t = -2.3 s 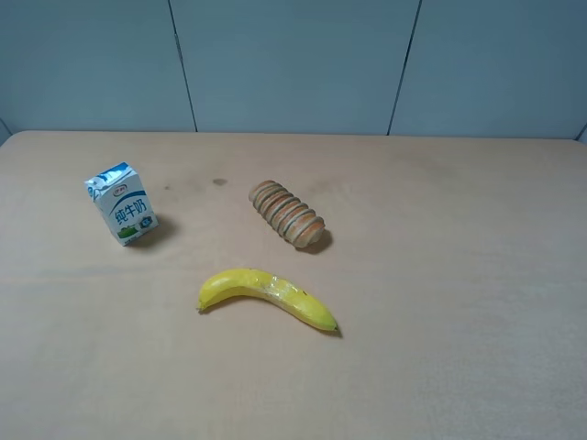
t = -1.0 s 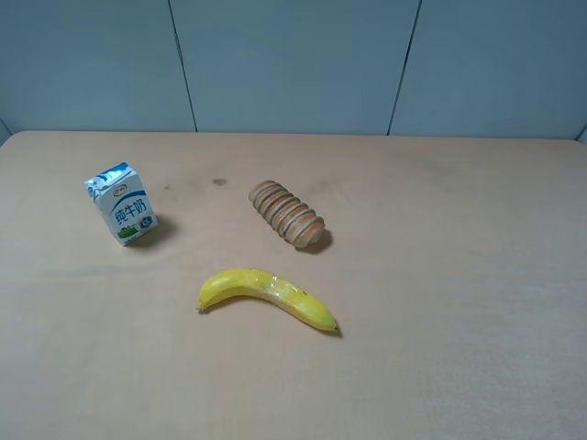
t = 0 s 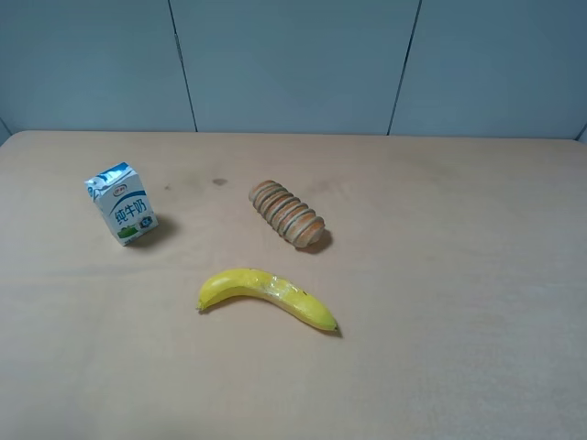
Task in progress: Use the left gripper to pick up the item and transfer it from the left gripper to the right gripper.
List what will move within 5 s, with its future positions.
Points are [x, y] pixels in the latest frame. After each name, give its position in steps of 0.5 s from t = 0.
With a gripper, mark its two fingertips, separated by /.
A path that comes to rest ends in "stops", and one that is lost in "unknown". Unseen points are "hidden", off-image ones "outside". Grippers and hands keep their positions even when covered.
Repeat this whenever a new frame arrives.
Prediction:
blue and white milk carton: [122, 204] [122, 204] [122, 204] [122, 204] [122, 204] [122, 204] [121, 203] [128, 162] [157, 144] [219, 158] [266, 169]
left gripper: outside outside [78, 179]/[85, 165] [116, 197]/[121, 175] [133, 214]/[135, 182] [129, 213]/[130, 183] [123, 204]/[125, 187] [126, 165]/[126, 145] [153, 148]/[151, 126] [214, 163]/[211, 140] [258, 176]/[254, 148]

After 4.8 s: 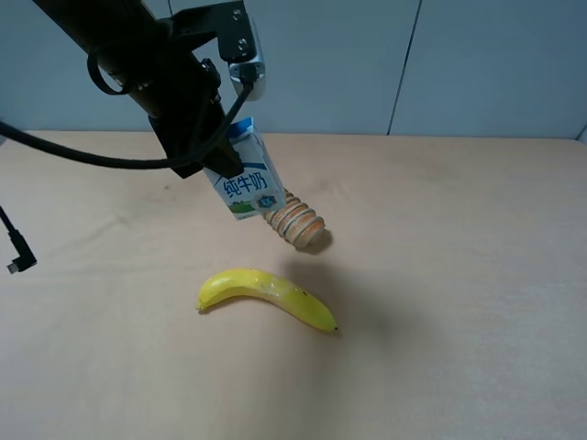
blue and white milk carton: [243, 169] [300, 170] [344, 154] [344, 162] [344, 166] [343, 166] [344, 168] [344, 172] [339, 174] stops
left gripper: [237, 175]/[232, 149] [291, 177]/[286, 145] [330, 163]/[325, 122] [327, 173]/[327, 127] [326, 177]/[327, 129] [326, 177]/[327, 129] [325, 178]/[331, 124] [324, 183]/[337, 113] [315, 182]/[335, 82] [253, 134]/[260, 30] [162, 109]/[154, 13]
right gripper: outside [523, 231]/[585, 165] [419, 239]/[474, 168] [380, 234]/[432, 163] [340, 233]/[391, 162] [307, 229]/[358, 161] [313, 213]/[354, 160] [323, 204]/[352, 166] stops

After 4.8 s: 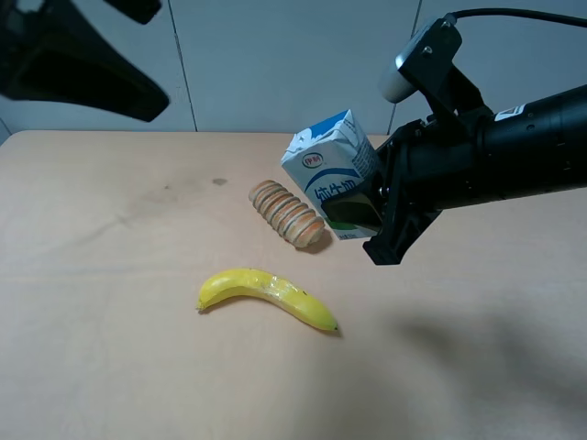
blue and white milk carton: [338, 175] [338, 175] [338, 175] [338, 175] [338, 175] [360, 176] [403, 178] [446, 179] [452, 184] [441, 206] [431, 218]
right gripper: [323, 206]/[351, 169] [323, 206]/[351, 169] [323, 206]/[351, 169] [323, 206]/[351, 169] [323, 206]/[351, 169] [343, 205]/[372, 170] [383, 204]/[411, 173] [423, 202]/[450, 175] [431, 205]/[461, 185] [426, 226]/[457, 209] [414, 233]/[458, 219]

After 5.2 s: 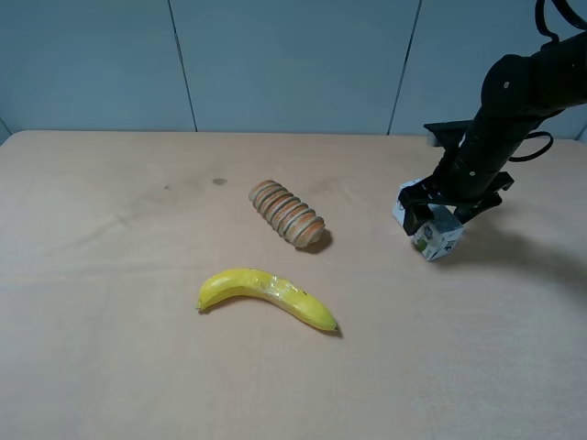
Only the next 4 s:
right gripper: [410, 233]/[460, 221] [421, 209]/[481, 197] [504, 142]/[566, 127] outside outside outside outside outside outside

